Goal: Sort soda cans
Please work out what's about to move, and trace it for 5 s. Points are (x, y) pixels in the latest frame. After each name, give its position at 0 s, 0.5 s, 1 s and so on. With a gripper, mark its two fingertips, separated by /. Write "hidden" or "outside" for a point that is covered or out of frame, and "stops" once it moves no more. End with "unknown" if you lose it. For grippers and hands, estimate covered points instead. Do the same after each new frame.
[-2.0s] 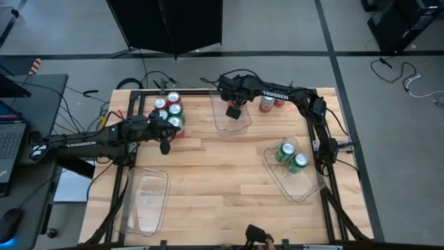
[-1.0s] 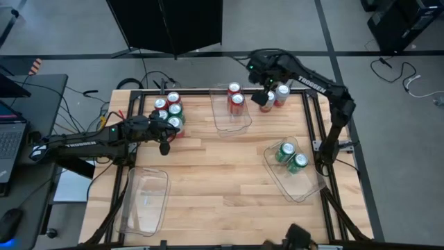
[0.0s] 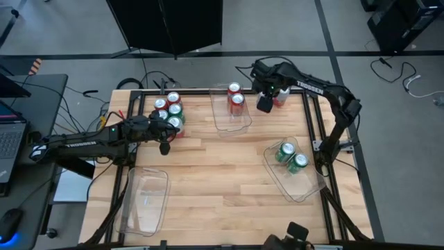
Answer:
silver and red soda can: (265, 101) (248, 102) (216, 142) (204, 149) stops
robot's left gripper: (180, 129)/(180, 130) (181, 129)/(181, 129) (181, 128)/(181, 129) (180, 129)/(181, 129) (180, 129)/(181, 129) (180, 129)/(181, 130) (180, 129)/(181, 130) (182, 130)/(182, 130) (182, 132)/(182, 132) (189, 135)/(189, 135) (194, 142)/(194, 147)
robot's right gripper: (265, 103)/(269, 94) (252, 106)/(255, 95) (224, 144)/(223, 132) (209, 152)/(207, 140) (210, 154)/(209, 144) (205, 154)/(204, 143) (204, 157)/(202, 140) (212, 140)/(211, 127) (236, 118)/(236, 117) (250, 114)/(250, 114) (250, 117)/(251, 117)

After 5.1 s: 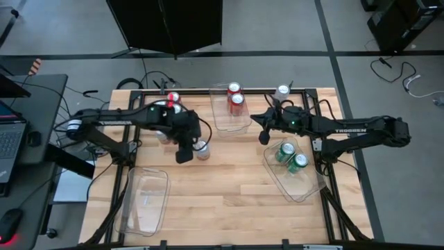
silver and red soda can: (202, 150) (202, 150) (202, 150) (202, 150) (196, 147) (178, 157) (169, 168) (169, 170) (169, 173) (173, 172) (174, 172)
clear plastic tray: (144, 201) (144, 201) (144, 201) (144, 201) (144, 201) (144, 201) (146, 198) (149, 193) (153, 188) (156, 187) (157, 187)
robot's left gripper: (195, 143)/(195, 149) (197, 141)/(198, 155) (203, 139)/(204, 154) (203, 143)/(204, 157) (195, 143)/(195, 156) (172, 152)/(176, 165) (152, 169)/(162, 179) (154, 171)/(164, 179) (166, 167)/(176, 175) (169, 165)/(180, 175) (175, 160)/(185, 172)
robot's right gripper: (250, 117)/(250, 117) (250, 118)/(250, 118) (249, 121)/(249, 121) (249, 122)/(249, 122) stops

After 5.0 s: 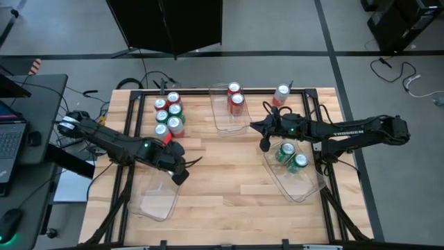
silver and red soda can: (281, 96) (281, 96) (281, 96) (281, 96) (280, 96) (276, 97) (267, 100) (259, 103) (243, 119) (223, 144) (206, 164)
robot's left gripper: (175, 160)/(185, 172) (178, 146)/(186, 159) (199, 162)/(199, 166) (202, 156)/(202, 159) (203, 155)/(203, 158) (203, 155)/(203, 158) (202, 153)/(202, 157) (200, 144)/(201, 147) (195, 138)/(196, 141) stops
robot's right gripper: (250, 126)/(250, 124) (257, 110)/(262, 104) (272, 92)/(285, 86) (274, 93)/(287, 88) (271, 96)/(283, 90) (273, 93)/(286, 88) (271, 97)/(281, 93) (261, 97)/(270, 89) (238, 134)/(241, 121) (222, 160)/(224, 148) (204, 170)/(206, 157)

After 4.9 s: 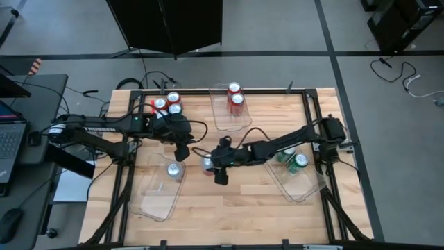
silver and red soda can: (207, 165) (201, 164) (201, 164) (201, 164) (201, 164) (201, 164) (201, 164) (201, 164) (201, 164) (199, 164) (180, 169)
robot's left gripper: (194, 137)/(195, 141) (194, 138)/(195, 142) (194, 140)/(194, 143) (195, 142)/(195, 145) (193, 154)/(193, 154) (200, 161)/(200, 168) (201, 156)/(202, 171) (201, 152)/(202, 167) (202, 154)/(204, 170) (201, 152)/(202, 165) (184, 157)/(186, 171)
robot's right gripper: (207, 169)/(209, 156) (200, 169)/(202, 157) (199, 170)/(201, 154) (224, 163)/(224, 149) (235, 151)/(235, 150) stops

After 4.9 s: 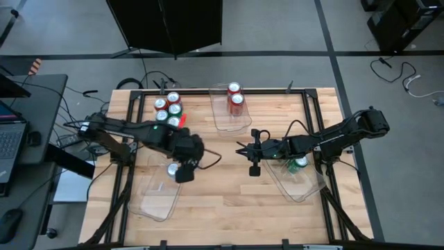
silver and red soda can: (188, 164) (162, 187) (157, 198) (161, 197) (166, 191) (169, 187) stops
robot's left gripper: (192, 153)/(193, 167) (168, 177)/(172, 191) (154, 189)/(160, 203) (159, 189)/(163, 202) (164, 180)/(168, 193) (166, 178)/(171, 191) (167, 179)/(172, 192) (166, 177)/(172, 193) (167, 179)/(171, 195) (165, 177)/(168, 193) (169, 177)/(171, 188)

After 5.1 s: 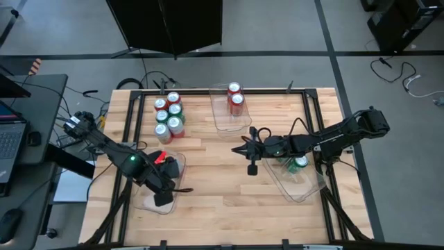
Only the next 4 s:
robot's left gripper: (171, 175)/(173, 186) (177, 159)/(180, 167) (187, 120)/(190, 126) (176, 88)/(180, 93) (173, 82)/(177, 86) (171, 78)/(176, 83) (166, 89)/(172, 97) (169, 89)/(177, 96) (170, 93)/(177, 101)
robot's right gripper: (232, 150)/(232, 150) (231, 149)/(231, 149) (230, 143)/(230, 143) (230, 141)/(230, 141) (230, 141)/(230, 140) (230, 139)/(231, 137) stops

